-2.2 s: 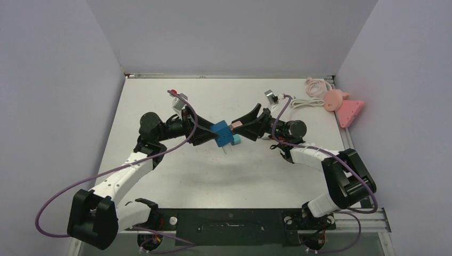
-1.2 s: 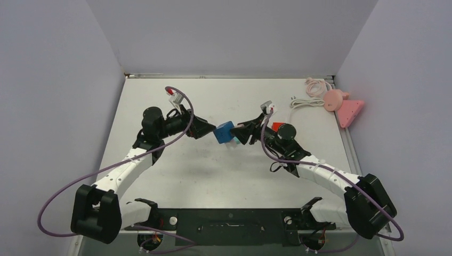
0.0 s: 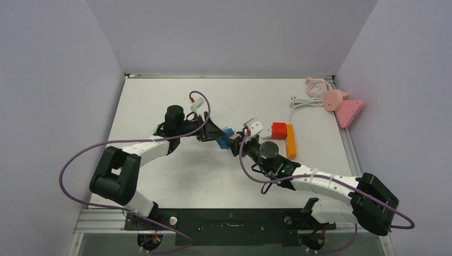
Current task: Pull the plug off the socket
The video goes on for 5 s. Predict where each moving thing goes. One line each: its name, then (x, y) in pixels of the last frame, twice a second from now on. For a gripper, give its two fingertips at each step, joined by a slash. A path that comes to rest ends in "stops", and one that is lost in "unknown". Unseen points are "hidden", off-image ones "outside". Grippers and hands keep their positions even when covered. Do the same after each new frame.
robot's left gripper: (223, 138)/(227, 136) (224, 138)/(228, 137) (223, 138)/(227, 137) (222, 139)/(227, 138) (219, 141)/(224, 139) (219, 138)/(224, 137) (219, 138)/(224, 137) (217, 141)/(223, 141) (218, 138)/(224, 138) (216, 138)/(223, 138) (214, 140)/(220, 140)
robot's right gripper: (227, 138)/(234, 133) (227, 138)/(234, 134) (228, 137)/(234, 133) (226, 139)/(232, 135) (223, 142)/(230, 137) (225, 138)/(231, 134) (226, 138)/(232, 134) (222, 143)/(229, 138) (225, 139)/(231, 135) (224, 139)/(230, 135) (220, 142)/(226, 138)

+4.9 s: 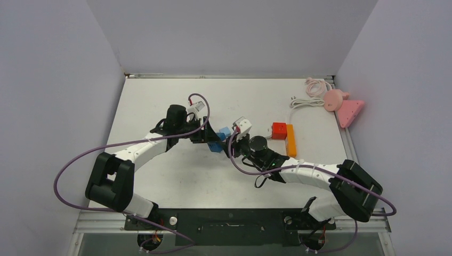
blue cube socket: (217, 142) (217, 140) (218, 139) (217, 140) (214, 138) (205, 130) (196, 120) (197, 120) (205, 123) (214, 126) (217, 129)
white plug: (221, 153) (222, 152) (222, 150) (222, 151) (220, 150) (211, 140) (202, 130) (203, 130) (212, 133) (222, 136) (225, 139)
robot's left gripper: (214, 140)/(221, 140) (214, 140)/(220, 140) (215, 136)/(221, 136) (214, 138)/(221, 138) (213, 139)/(220, 138) (200, 129)/(207, 127) (190, 119)/(197, 118) (190, 119)/(198, 118) (195, 121)/(201, 120) (212, 124)/(215, 127) (216, 127)/(218, 131)
robot's right gripper: (220, 143)/(226, 138) (221, 142)/(227, 137) (223, 137)/(228, 133) (222, 140)/(228, 135) (221, 141)/(227, 136) (226, 136)/(232, 132) (218, 143)/(224, 139) (216, 146)/(225, 141) (218, 146)/(232, 137) (228, 127)/(237, 119) (225, 130)/(230, 119)

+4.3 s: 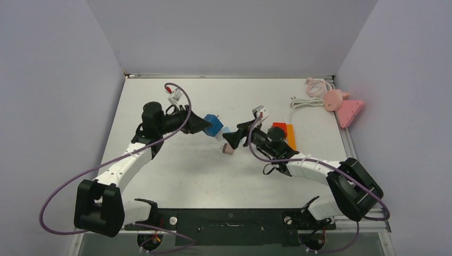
blue cube socket: (213, 125) (215, 128) (218, 130) (220, 133) (221, 134) (222, 136) (221, 144) (221, 151) hidden (222, 168) (222, 168)
white plug: (220, 135) (224, 138) (227, 141) (228, 144) (228, 146) (228, 149) (230, 155) (232, 159) hidden hidden hidden
robot's left gripper: (207, 123)/(211, 124) (215, 126)/(217, 129) (217, 128)/(218, 132) (218, 128)/(218, 133) (218, 129)/(219, 134) (218, 130)/(219, 135) (206, 120)/(215, 128) (187, 119)/(202, 121) (177, 119)/(194, 119) (179, 120)/(195, 120) (191, 137)/(208, 139)
robot's right gripper: (223, 134)/(236, 125) (226, 128)/(232, 118) (224, 133)/(227, 123) (218, 136)/(220, 128) (216, 141)/(219, 132) (217, 142)/(219, 134) (222, 143)/(227, 138) (217, 166)/(228, 158) (217, 173)/(227, 164) (211, 171)/(226, 158) (226, 178)/(240, 166)

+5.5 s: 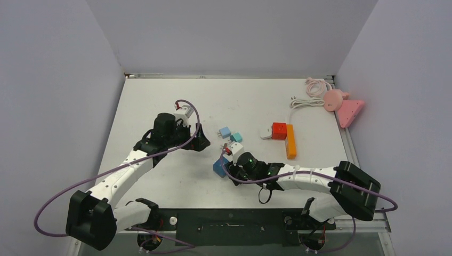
blue cube socket: (222, 167) (221, 156) (217, 147) (218, 142) (216, 144) stops
white plug: hidden (232, 163) (228, 155) (228, 149) (227, 151) (225, 151) (225, 151) (224, 148) stops
robot's left gripper: (195, 139)/(210, 143) (197, 136)/(212, 144) (207, 132)/(220, 146) (208, 137)/(220, 152) (208, 142)/(220, 155) (208, 147)/(215, 155) (210, 149)/(218, 157) (209, 148)/(218, 152) stops
robot's right gripper: (229, 176)/(234, 172) (228, 165)/(231, 162) (222, 154)/(225, 151) (224, 152)/(227, 149) (221, 156)/(224, 153) (221, 154)/(223, 151) (218, 157)/(227, 147) (225, 148)/(235, 140) (225, 147)/(231, 142) (225, 146)/(227, 145) (223, 147)/(226, 146)

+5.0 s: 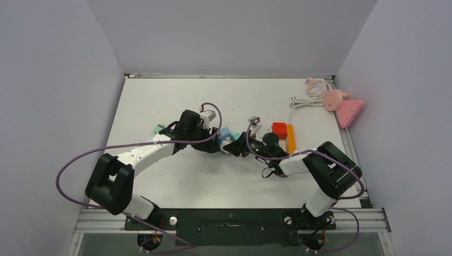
robot's left gripper: (210, 147)/(219, 150) (210, 147)/(219, 150) (207, 143)/(216, 147) (205, 144)/(215, 148) (204, 145)/(214, 150) (205, 143)/(214, 147) stops

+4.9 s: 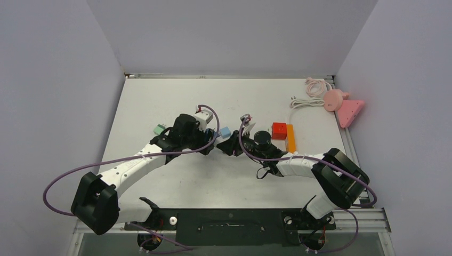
blue cube socket: (209, 140) (210, 138) (209, 138) (208, 138) (209, 137) (209, 137) (208, 138) (207, 138) (206, 137) (200, 135) (195, 134)
robot's left gripper: (203, 141)/(213, 146) (204, 139)/(213, 144) (202, 139)/(212, 143) (201, 140)/(211, 145) (202, 139)/(212, 144) (202, 139)/(212, 144) (201, 140)/(211, 145) (201, 140)/(210, 144) (201, 139)/(210, 143) (189, 136)/(199, 139) (187, 136)/(197, 138)

